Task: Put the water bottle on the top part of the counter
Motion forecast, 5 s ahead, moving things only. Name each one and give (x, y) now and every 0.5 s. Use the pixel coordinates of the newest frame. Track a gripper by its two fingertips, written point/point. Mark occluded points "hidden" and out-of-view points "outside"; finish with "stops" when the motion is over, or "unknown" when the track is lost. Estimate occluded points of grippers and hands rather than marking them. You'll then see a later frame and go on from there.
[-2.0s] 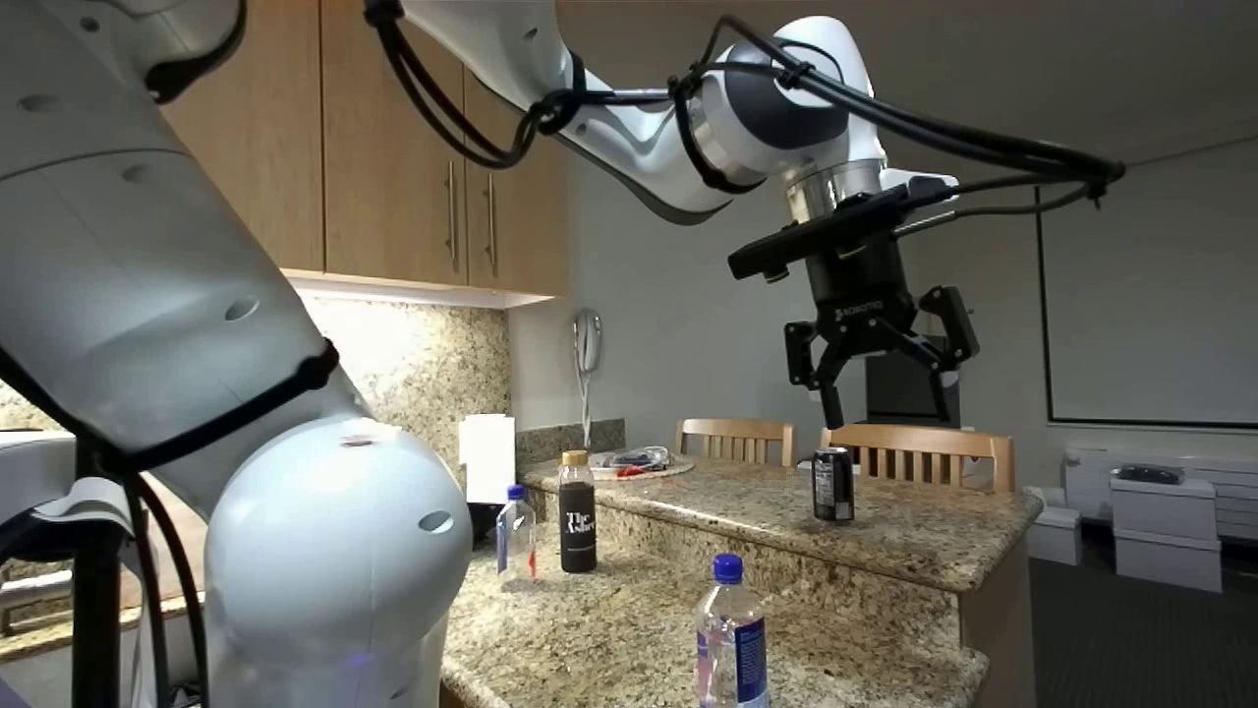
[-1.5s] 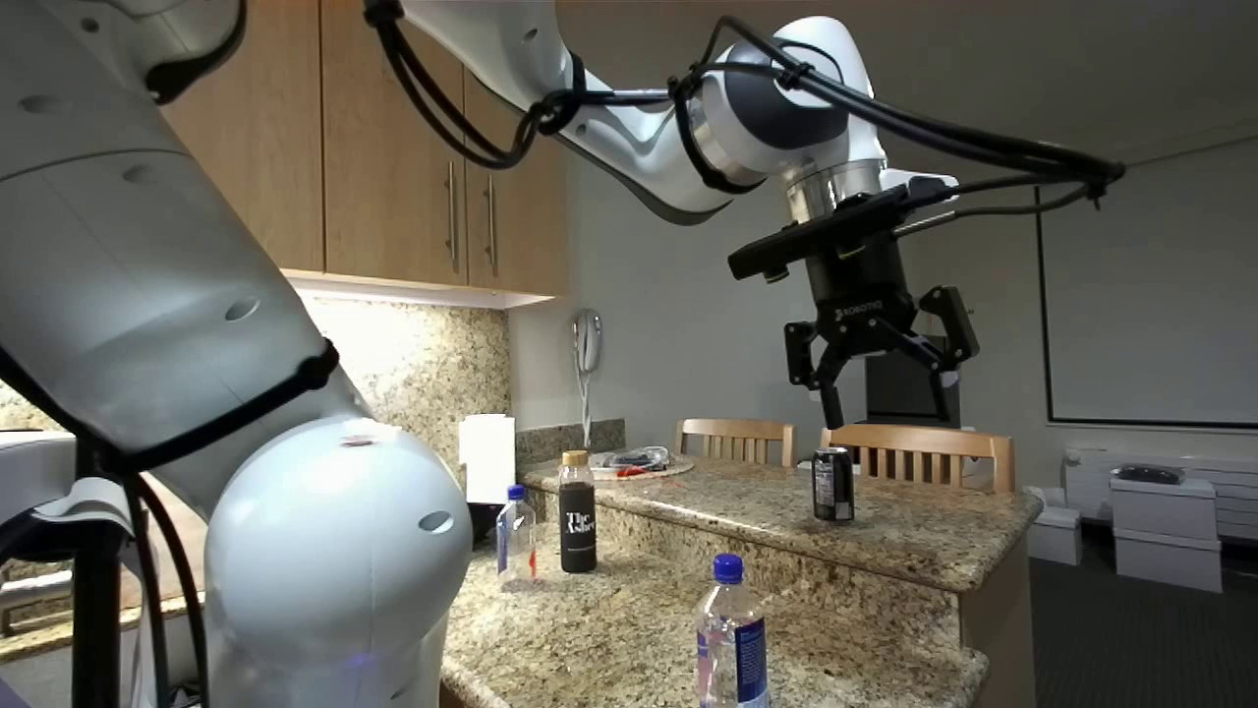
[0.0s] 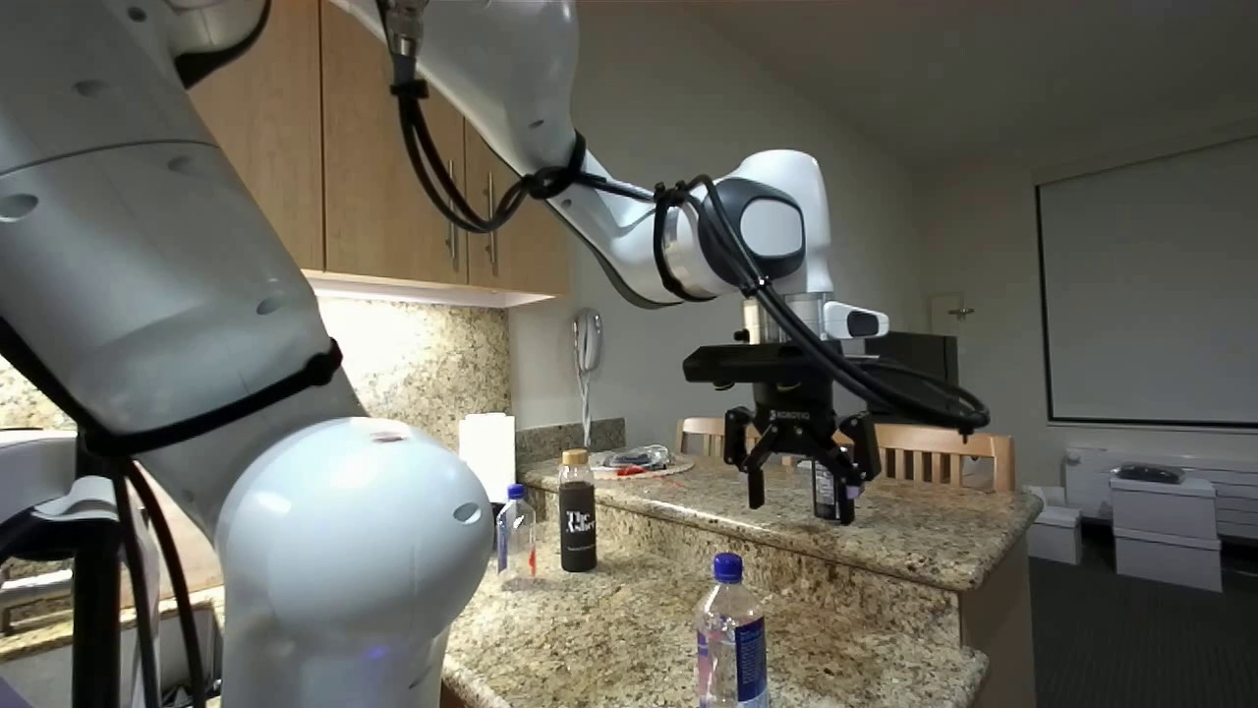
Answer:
gripper: (845, 523)/(763, 509) (797, 519)/(722, 510) (767, 536)/(694, 527) (760, 539)/(693, 528) (771, 567)/(705, 551) (767, 584)/(700, 564) (752, 610)/(699, 591) (743, 607)/(712, 595) (740, 604)/(709, 594) (741, 586)/(709, 577) (744, 550)/(712, 543)

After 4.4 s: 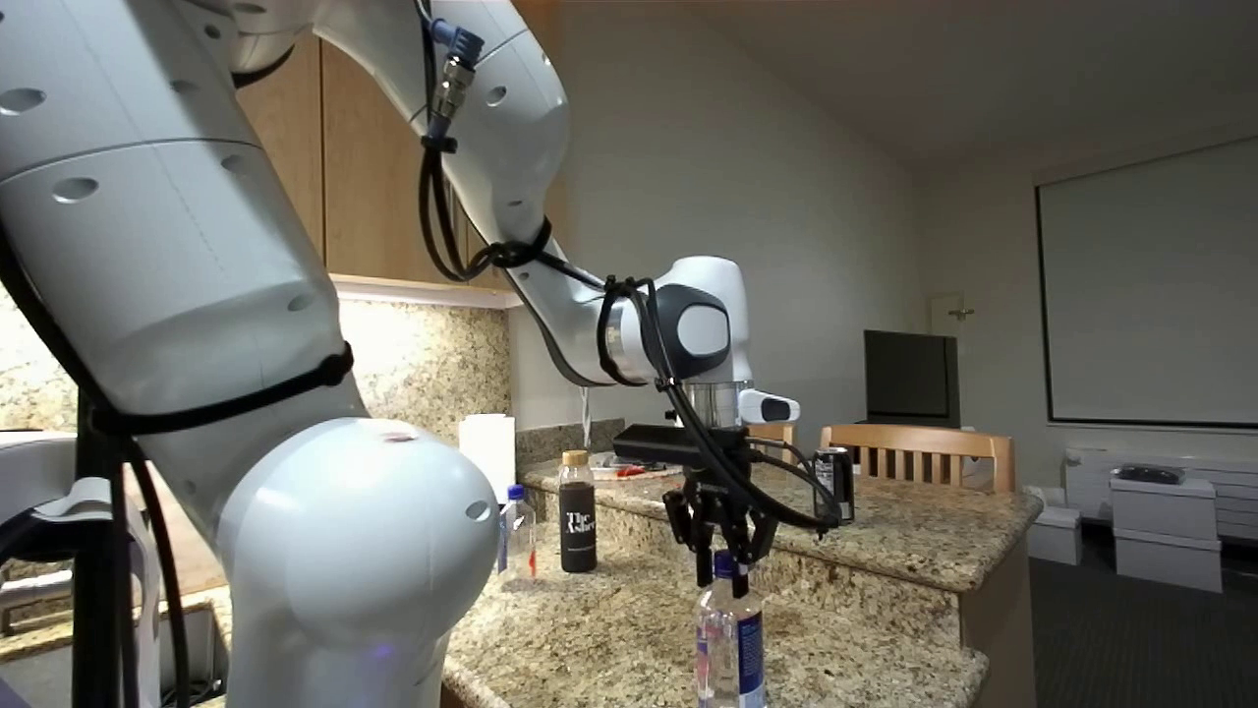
clear water bottle with blue cap: (729, 643) (728, 642) (727, 641) (727, 640) (727, 640) (731, 630) (733, 576) (721, 523) (713, 500) stops
gripper: (740, 595)/(708, 586) (744, 553)/(712, 546) (751, 554)/(701, 543) (743, 562)/(702, 551) (732, 569)/(708, 562) (736, 560)/(711, 553) (740, 500)/(716, 497) (727, 455)/(706, 453) (717, 428)/(698, 426) stops

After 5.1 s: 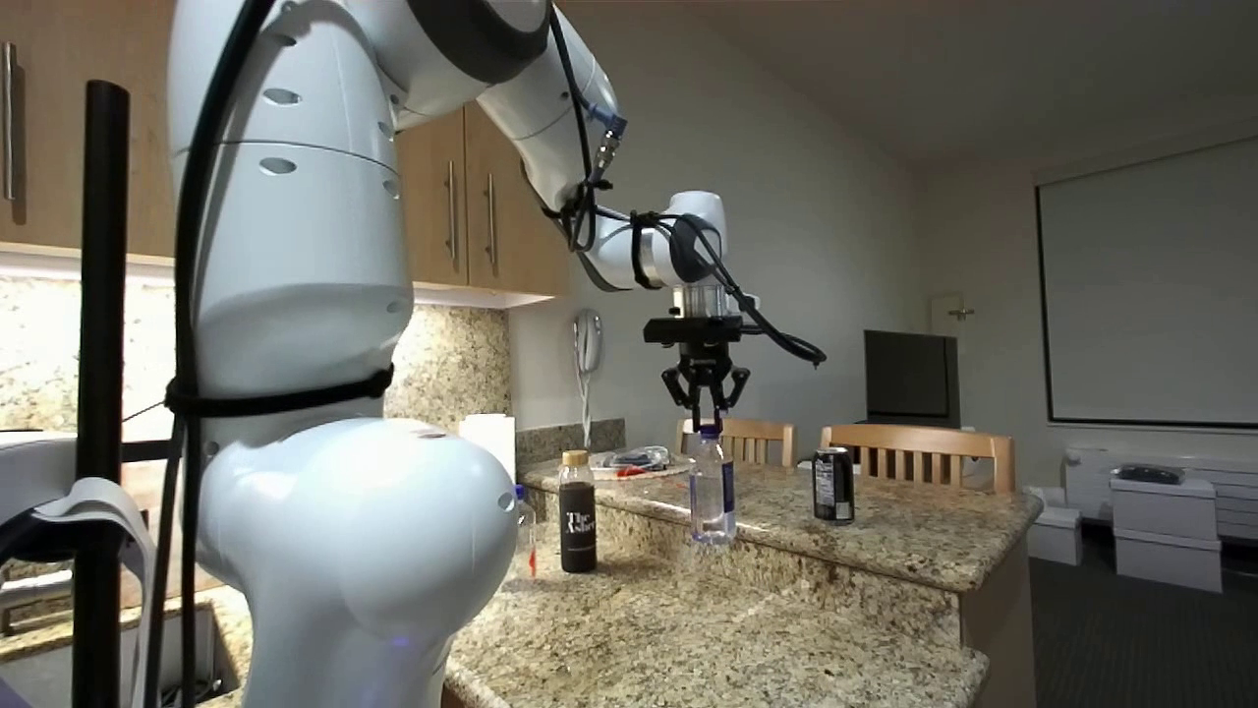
clear water bottle with blue cap: (712, 490) (740, 459) (759, 441) (755, 446) (752, 452) (751, 454) (749, 464) stops
gripper: (718, 432)/(700, 431) (743, 404)/(725, 405) (760, 390)/(743, 391) (762, 407)/(746, 407) (758, 410)/(742, 409) (756, 407)/(741, 406) (755, 414)/(739, 414) (762, 408)/(731, 406) (766, 391)/(722, 390) (763, 365)/(715, 368) (762, 347)/(712, 353)

